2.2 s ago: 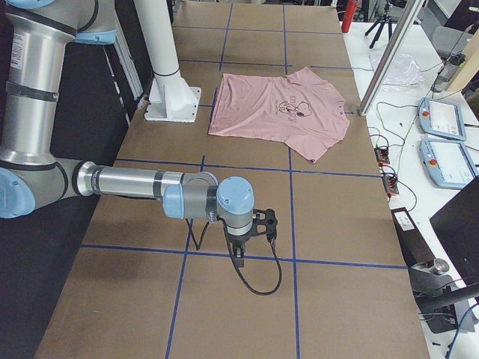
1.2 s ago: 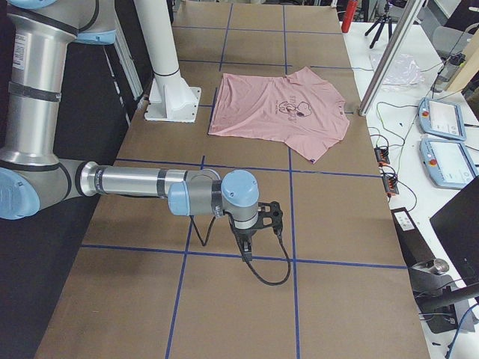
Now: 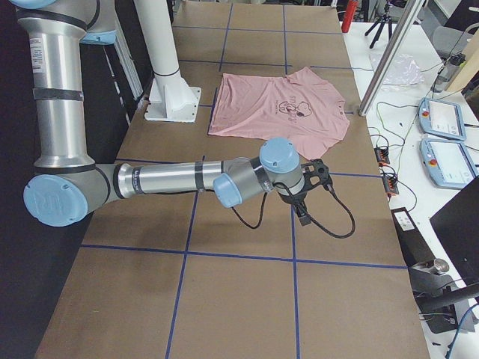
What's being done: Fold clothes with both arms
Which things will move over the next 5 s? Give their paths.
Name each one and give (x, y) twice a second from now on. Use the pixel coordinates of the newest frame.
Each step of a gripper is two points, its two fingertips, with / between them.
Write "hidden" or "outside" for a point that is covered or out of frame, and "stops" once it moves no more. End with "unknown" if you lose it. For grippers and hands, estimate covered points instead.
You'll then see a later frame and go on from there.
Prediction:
robot's left gripper: outside outside outside (300, 3)/(293, 8) stops
robot's right gripper: (295, 195)/(305, 219) (309, 168)/(317, 191) (317, 142)/(322, 161) (319, 143)/(321, 159) (318, 149)/(319, 159) (315, 150)/(316, 159) (313, 154)/(314, 162) (313, 156)/(313, 164) (314, 158)/(314, 161) (317, 146)/(317, 146) (315, 123)/(315, 123)

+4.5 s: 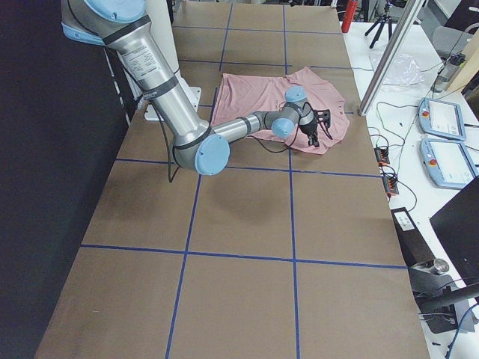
robot's left gripper: (300, 3)/(293, 9) (300, 4)/(293, 9) (300, 4)/(293, 9) (300, 6)/(293, 11) (299, 21)/(295, 27) (301, 46)/(300, 51) (305, 62)/(305, 66) (306, 66)/(306, 70) (305, 69)/(305, 72) stops
robot's right gripper: (317, 146)/(317, 146) (315, 123)/(315, 123) (311, 119)/(311, 120) (313, 112)/(312, 122) (317, 114)/(320, 128) (316, 139)/(323, 157) (315, 151)/(323, 169) stops

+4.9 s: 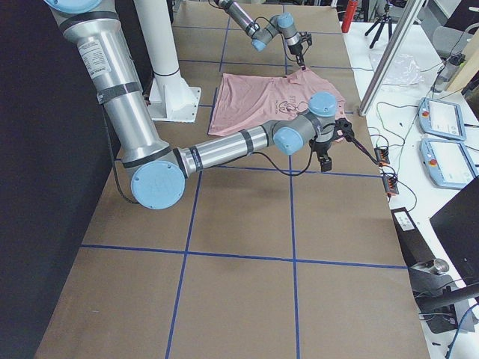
robot's left gripper: (305, 71)/(305, 71) (305, 69)/(305, 69) (306, 85)/(306, 85) (308, 84)/(309, 89) (296, 70)/(295, 79) (272, 62)/(269, 68) (248, 61)/(246, 66) (232, 70)/(231, 74) (230, 72)/(230, 76) (228, 74)/(228, 77) (227, 75)/(226, 78)
robot's right gripper: (315, 152)/(323, 170) (315, 151)/(323, 170) (315, 152)/(323, 170) (315, 151)/(323, 169) (308, 135)/(314, 153) (268, 114)/(268, 131) (234, 113)/(231, 128) (224, 113)/(221, 127) stops

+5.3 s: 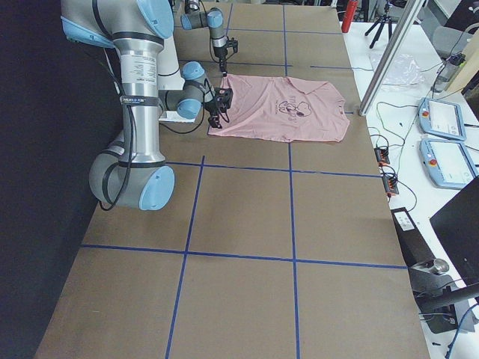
pink T-shirt: (278, 108) (278, 108) (278, 108) (278, 108) (278, 108) (278, 108) (278, 108) (274, 107) (267, 104) (264, 106) (261, 108)
robot's left gripper: (226, 76)/(226, 78) (225, 77)/(225, 78) (225, 78)/(225, 78) (225, 78)/(225, 78) (225, 78)/(225, 78) (225, 78)/(225, 79) (225, 78)/(225, 78) (224, 78)/(224, 78) (215, 58)/(215, 58) (212, 26)/(212, 26) (230, 38)/(230, 38)
robot's right gripper: (224, 114)/(221, 128) (224, 114)/(221, 128) (221, 117)/(218, 128) (215, 127)/(213, 133) (212, 132)/(209, 138) (211, 132)/(209, 137) (211, 132)/(210, 133) (213, 129)/(212, 129) (207, 108)/(207, 108) (196, 90)/(196, 90) (218, 92)/(218, 92)

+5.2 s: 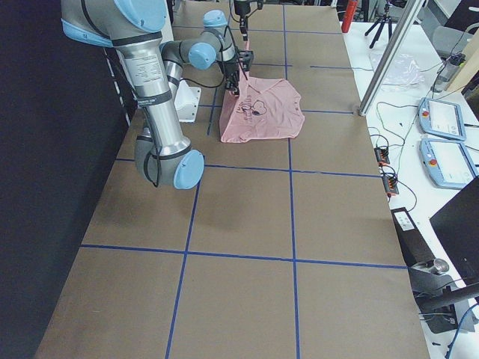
pink T-shirt: (260, 108) (265, 108) (270, 108) stops
robot's left gripper: (245, 42)/(245, 42) (275, 50)/(275, 50) (292, 67)/(292, 68) (295, 72)/(295, 73) (295, 68)/(294, 75) (283, 61)/(281, 69) (258, 66)/(256, 73) (247, 75)/(246, 81) (247, 77)/(246, 82) stops
robot's right gripper: (236, 94)/(236, 95) (276, 108)/(276, 108) (298, 124)/(298, 125) (303, 131)/(303, 132) (303, 128)/(302, 136) (299, 120)/(299, 133) (294, 119)/(294, 132) stops

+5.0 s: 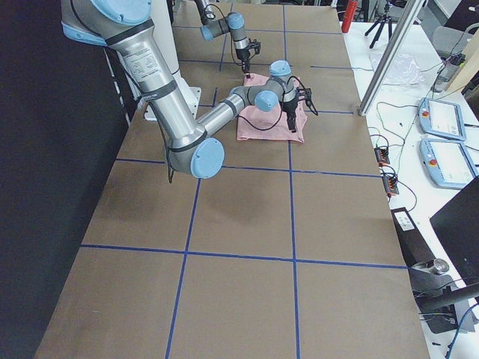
pink T-shirt: (271, 108) (281, 104) (290, 100) (298, 97) (302, 95) (302, 95) (302, 95) (302, 95) (301, 95) (299, 97) (297, 100)
robot's left gripper: (250, 79)/(250, 79) (281, 70)/(281, 70) (314, 69)/(314, 69) (323, 64)/(322, 69) (325, 53)/(322, 63) stops
robot's right gripper: (294, 119)/(294, 132) (294, 119)/(294, 133) (294, 119)/(294, 132) (293, 117)/(293, 130) (295, 108)/(293, 118) (292, 107)/(291, 115) (291, 111)/(290, 117) (291, 113)/(291, 118) (291, 116)/(291, 120) (291, 118)/(291, 119) (289, 116)/(289, 117)

